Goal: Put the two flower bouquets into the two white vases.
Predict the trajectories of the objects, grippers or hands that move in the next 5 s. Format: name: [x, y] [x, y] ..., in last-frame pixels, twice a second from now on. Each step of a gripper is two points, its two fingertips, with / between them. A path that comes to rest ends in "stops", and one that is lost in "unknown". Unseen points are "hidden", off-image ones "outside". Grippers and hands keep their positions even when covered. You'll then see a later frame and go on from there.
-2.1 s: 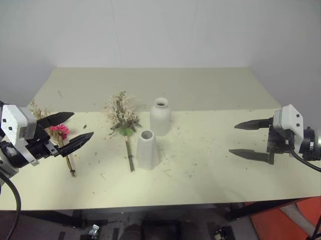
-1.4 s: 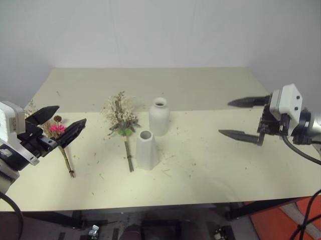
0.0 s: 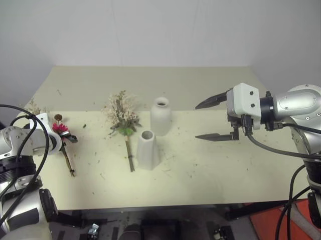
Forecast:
bouquet with bright pink daisy: [55, 131] [54, 117] [71, 88] [103, 55] [134, 21] [149, 32] [157, 45] [164, 57] [170, 67] [170, 70] [170, 70]
left gripper: [67, 134]/[77, 140] [73, 130]/[77, 131] [93, 105]/[95, 105] [122, 71]/[124, 70] [151, 37]/[152, 36] [163, 52]/[164, 52] [163, 64]/[167, 67] [158, 73]/[167, 80] [144, 79]/[156, 91] [126, 103]/[136, 112] [133, 132]/[137, 136]
right gripper: [195, 108]/[195, 137] [198, 109]/[197, 138] [205, 110]/[201, 138] [217, 111]/[206, 137] [228, 113]/[211, 136] [229, 113]/[211, 136] [229, 113]/[211, 136] [227, 114]/[210, 136] [226, 115]/[210, 136] [221, 115]/[207, 137] [213, 114]/[202, 139]

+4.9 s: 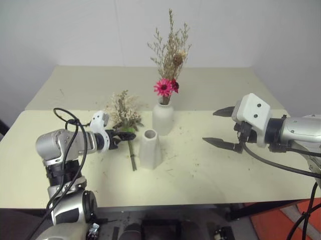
bouquet with pale roses and cream sprigs: [125, 122] [128, 122] [137, 124] [89, 71] [94, 20] [136, 29] [150, 40] [155, 51] [154, 70] [149, 87] [151, 101]
left gripper: [131, 133]/[136, 136] [138, 130]/[143, 135] [137, 137]/[140, 139] [106, 97]/[108, 97] [115, 44]/[117, 45] [149, 59]/[151, 61] [157, 76]/[159, 78] [161, 91]/[162, 93] [158, 107]/[161, 110] [155, 114]/[159, 118] [139, 116]/[147, 136]
right gripper: [213, 114]/[202, 139] [214, 115]/[203, 139] [215, 115]/[204, 137] [217, 115]/[205, 137] [229, 120]/[216, 144] [234, 135]/[224, 161] [237, 137]/[226, 163] stops

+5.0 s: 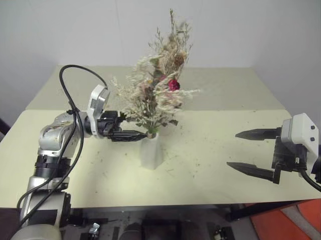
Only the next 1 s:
bouquet with pale roses and cream sprigs: [151, 101] [173, 106] [174, 106]
left gripper: [139, 116]/[147, 136] [103, 121]/[105, 140] [67, 110]/[78, 136]
right gripper: [235, 136]/[227, 163] [238, 138]/[230, 164] [265, 119]/[252, 143]

